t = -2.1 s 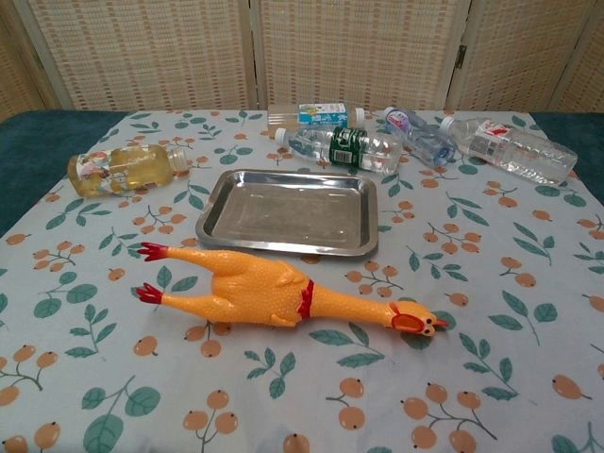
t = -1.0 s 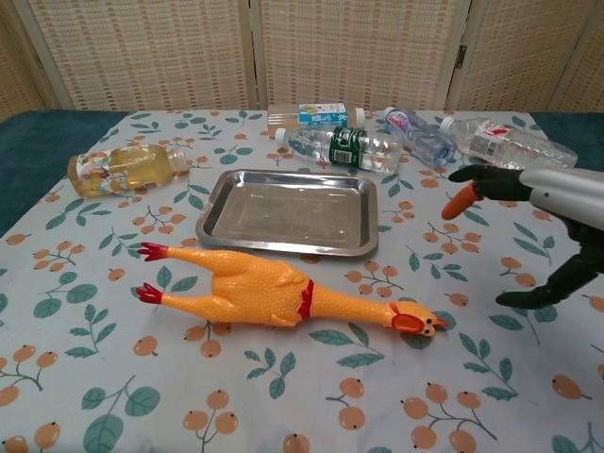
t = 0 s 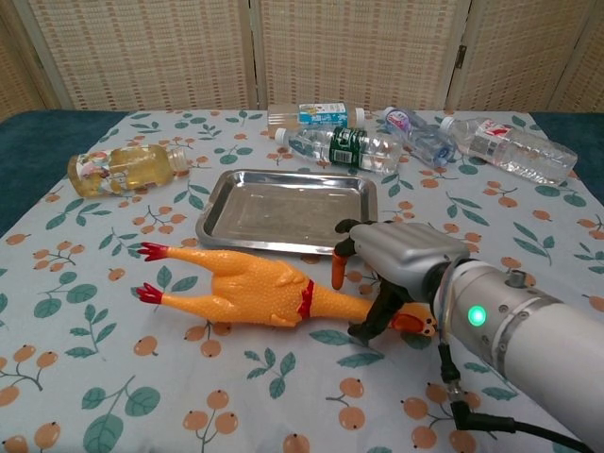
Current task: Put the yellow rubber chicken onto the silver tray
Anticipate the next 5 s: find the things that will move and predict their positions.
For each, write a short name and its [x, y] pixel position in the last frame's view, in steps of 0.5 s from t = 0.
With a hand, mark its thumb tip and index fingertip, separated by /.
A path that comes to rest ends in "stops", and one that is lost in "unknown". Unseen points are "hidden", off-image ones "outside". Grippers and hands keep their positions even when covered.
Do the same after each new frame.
yellow rubber chicken: [278, 293] [274, 293] [268, 281] [262, 221] [241, 184] [226, 196] [210, 190] [208, 182] [209, 179] [213, 179] [224, 186]
left hand: outside outside outside outside outside [106, 233]/[159, 146] [163, 219]/[203, 141] [172, 215]/[192, 148] [173, 211]/[180, 151] [176, 211]/[181, 150] [177, 233]/[199, 154]
right hand: [349, 330]/[337, 288] [348, 320]/[347, 290] [344, 291]/[347, 265] [339, 233]/[346, 206] [325, 200]/[334, 170] [303, 209]/[311, 180] [285, 202]/[293, 174] [280, 188]/[290, 161] [284, 184]/[293, 157] [289, 183]/[300, 157] [294, 181]/[307, 156]

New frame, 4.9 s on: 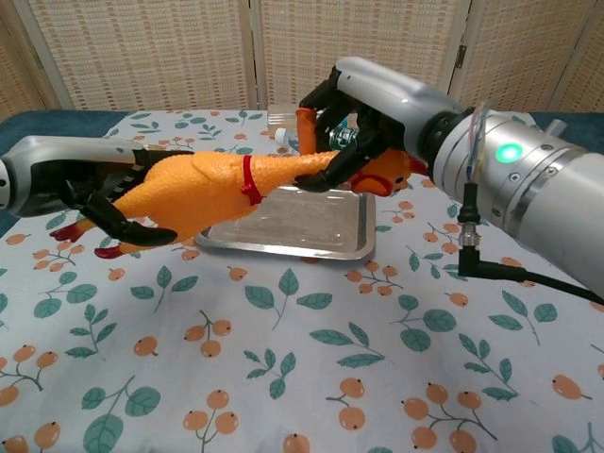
yellow rubber chicken: [225, 189] [222, 180] [223, 176] [225, 171] [231, 173] [254, 169] [304, 158] [298, 156] [286, 193] [310, 207] [320, 210]
left hand: [176, 236]/[196, 157] [177, 225]/[205, 146] [181, 216]/[209, 141] [187, 190]/[190, 132] [186, 207]/[211, 127] [176, 201]/[211, 118] [133, 191]/[169, 111] [36, 194]/[75, 116] [20, 211]/[68, 135] stops
right hand: [294, 181]/[308, 157] [291, 179]/[306, 153] [292, 179]/[307, 153] [291, 183]/[308, 155] [297, 188]/[313, 160] [319, 186]/[336, 158] [359, 169]/[378, 145] [349, 172]/[365, 153] [330, 210]/[344, 192] [362, 220]/[373, 200] [366, 212]/[353, 140]

